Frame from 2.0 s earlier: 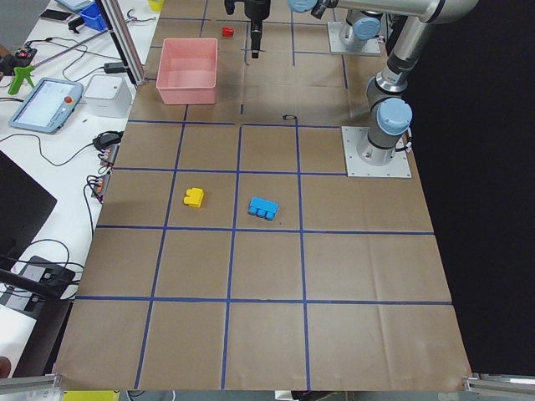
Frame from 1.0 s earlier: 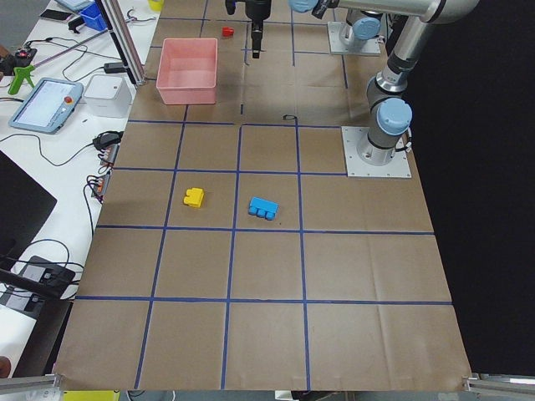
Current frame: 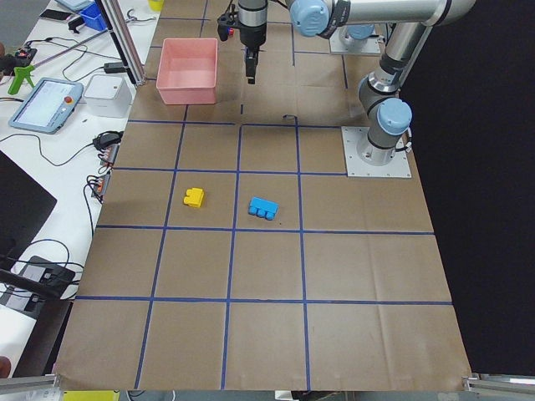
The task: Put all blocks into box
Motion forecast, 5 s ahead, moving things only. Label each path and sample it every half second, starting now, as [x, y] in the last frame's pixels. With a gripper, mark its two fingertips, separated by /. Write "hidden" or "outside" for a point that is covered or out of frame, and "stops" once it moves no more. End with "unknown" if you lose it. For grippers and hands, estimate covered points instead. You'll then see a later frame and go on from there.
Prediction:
blue block: [263, 208] [263, 208] [263, 208] [263, 208] [263, 208] [263, 208] [262, 208] [258, 209] [238, 197] [217, 150] [204, 120]
robot's left gripper: [252, 84]/[255, 66] [261, 138]/[266, 116] [261, 172]/[270, 149] [249, 197]/[260, 176] [250, 212]/[260, 191] [254, 217]/[264, 197] [256, 216]/[265, 197] [255, 215]/[261, 202] [228, 205]/[235, 191] [209, 161]/[213, 146] [193, 113]/[195, 99]
robot's right gripper: outside outside outside outside outside [264, 5]/outside [265, 6]/outside [264, 6]/outside [265, 5]/outside outside outside

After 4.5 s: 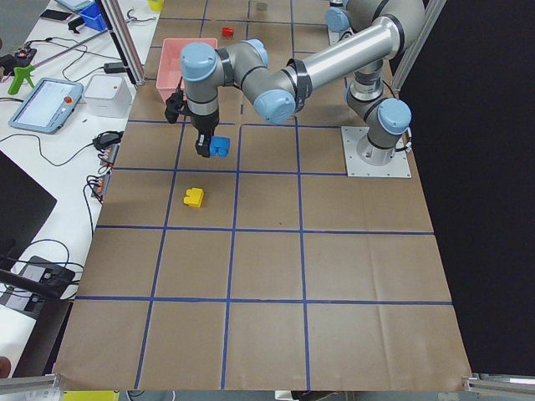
blue block: [216, 146] [204, 118] [191, 90] [179, 62] [183, 72] [188, 84] stops
robot's left gripper: [207, 157]/[211, 142] [191, 110]/[194, 96] [178, 75]/[179, 63] [177, 71]/[177, 60] [178, 78]/[178, 68] [182, 75]/[180, 60] [171, 72]/[169, 55] [177, 77]/[178, 57] [191, 110]/[197, 90] [173, 142]/[190, 124] [167, 156]/[194, 148]
robot's right gripper: outside outside outside [212, 19]/[208, 18] [200, 28]/[194, 27] [198, 19]/[189, 18] [210, 3]/outside outside [230, 20]/[227, 12] [230, 30]/[227, 22] [229, 35]/[226, 27]

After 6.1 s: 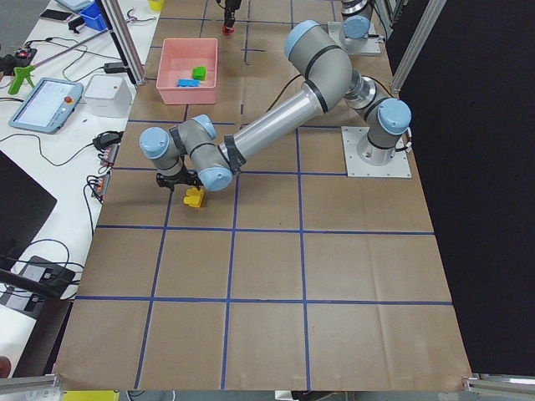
yellow block: [194, 197] [194, 197] [192, 197] [190, 197] [188, 197] [185, 171] [181, 130] [177, 88] [181, 72] [184, 63] [184, 73]
red block: [227, 30] [221, 8] hidden hidden hidden hidden hidden hidden hidden hidden hidden
robot's left gripper: [175, 189]/[199, 188] [183, 195]/[207, 194] [187, 197]/[210, 196] [188, 196]/[208, 196] [185, 196]/[201, 197] [172, 182]/[189, 182] [163, 143]/[179, 138] [169, 96]/[179, 86] [184, 67]/[186, 56] [185, 72]/[185, 61] [187, 80]/[186, 69]
robot's right gripper: [227, 33]/[226, 30] [222, 12]/[221, 9] [208, 5]/[207, 2] [179, 43]/[178, 40] [169, 55]/[166, 50] [175, 45]/[173, 38] [202, 1]/outside outside outside outside outside

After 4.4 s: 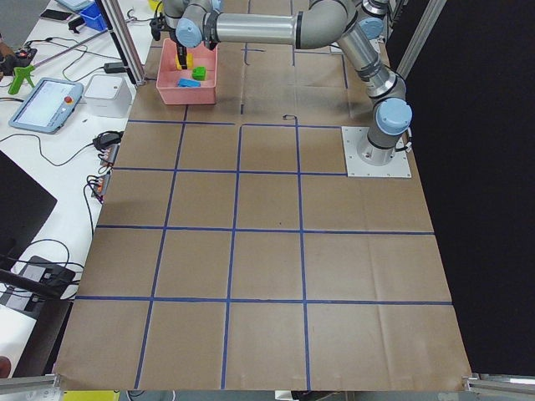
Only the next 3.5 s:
yellow block: [184, 60] [184, 70] [183, 80] [183, 87] stops
robot's left gripper: [185, 68]/[185, 57] [187, 79]/[187, 69] [183, 73]/[183, 57] [192, 64]/[193, 47] [221, 71]/[223, 55] [240, 68]/[242, 52] stops

